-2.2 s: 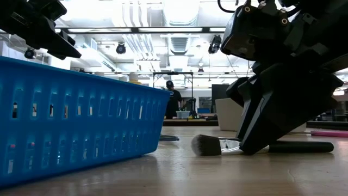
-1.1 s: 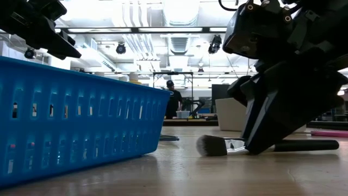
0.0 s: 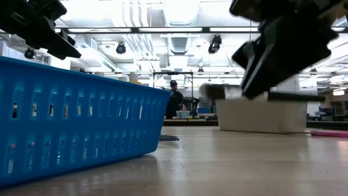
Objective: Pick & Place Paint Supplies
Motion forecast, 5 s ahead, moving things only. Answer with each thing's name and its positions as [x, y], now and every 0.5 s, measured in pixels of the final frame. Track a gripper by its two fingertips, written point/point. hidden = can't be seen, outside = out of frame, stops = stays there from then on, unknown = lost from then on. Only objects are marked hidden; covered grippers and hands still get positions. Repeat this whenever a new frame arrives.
black-handled brush: [263, 95] [264, 79] [266, 64] hidden hidden hidden hidden hidden hidden hidden hidden
robot's right gripper: [246, 97]/[242, 98] [235, 30]/[235, 32] [253, 51]/[255, 51] [259, 78]/[261, 78] [258, 97]/[260, 97] [258, 114]/[260, 114] [250, 109]/[252, 109] [248, 108]/[251, 108] [237, 95]/[242, 96] [211, 44]/[212, 44] [205, 22]/[204, 23]

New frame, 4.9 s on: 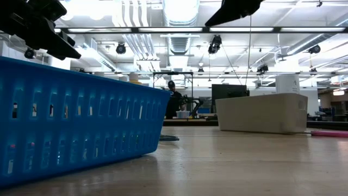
robot's left gripper: [80, 48]/[75, 45] [80, 48]/[75, 45] [80, 48]/[75, 45] [80, 48]/[75, 45] [90, 23]/[88, 14] [65, 61]/[67, 53] [25, 70]/[31, 63] [0, 107]/[5, 105] outside/[3, 123] outside/[1, 134] [0, 134]/[1, 134]
robot's right gripper: [206, 25]/[206, 25] [205, 27]/[204, 30] [203, 32]/[202, 34] stops

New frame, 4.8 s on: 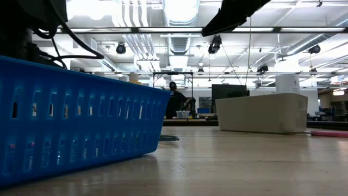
pink scissors: hidden hidden hidden [69, 70] [69, 41] [62, 54] [60, 88] [57, 123] [55, 150] stops
robot's left gripper: outside/[1, 134] [0, 134]/[0, 134] [11, 106]/[11, 106] [47, 67]/[47, 66] [48, 36]/[48, 36] [17, 42]/[18, 42] [5, 68]/[6, 67] outside outside/[10, 92] [33, 53]/[42, 40] [44, 67]/[46, 61]

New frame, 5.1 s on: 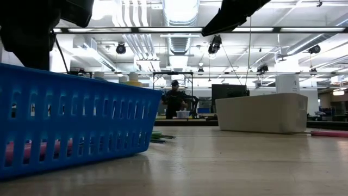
blue plastic basket: [73, 120] [73, 120] [73, 120] [73, 120] [75, 120] [80, 120] [81, 120] [83, 119] stops
pink scissors: [54, 151] [54, 151] [54, 151] [55, 151] [57, 151] [62, 152] [63, 153] stops
robot's left gripper: [47, 70]/[47, 64] [49, 101]/[48, 101] [9, 110]/[14, 106] [1, 129]/[10, 127] [9, 134]/[19, 131] [23, 129]/[33, 125] [22, 126]/[33, 121] [46, 128]/[57, 123] [14, 129]/[25, 125] outside/[7, 110] outside

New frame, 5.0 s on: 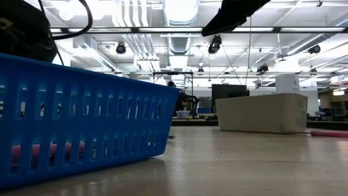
pink scissors: hidden hidden hidden hidden hidden [41, 50] [43, 62] [46, 83] [55, 105] [62, 140] [65, 149]
robot's left gripper: outside outside outside outside outside outside [33, 35]/[34, 34] [34, 63]/[35, 62] [6, 95]/[7, 94] [10, 104]/[15, 98] [22, 89]/[29, 79]

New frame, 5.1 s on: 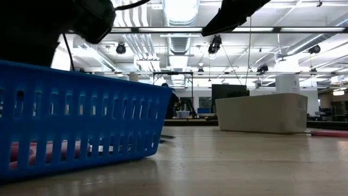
green scissors: [150, 135] [150, 135] [150, 135] [150, 135] [150, 135] [150, 135] [151, 135] [152, 135] [154, 130] [155, 124] [153, 132]
robot's left gripper: [32, 80]/[39, 70] [101, 74]/[106, 69] [138, 82]/[141, 80] [142, 98]/[145, 96] [143, 118]/[145, 117] [146, 126]/[149, 126] [144, 130]/[146, 129] [144, 130]/[144, 130] [142, 118]/[143, 118] [140, 92]/[141, 92] [132, 90]/[132, 90]

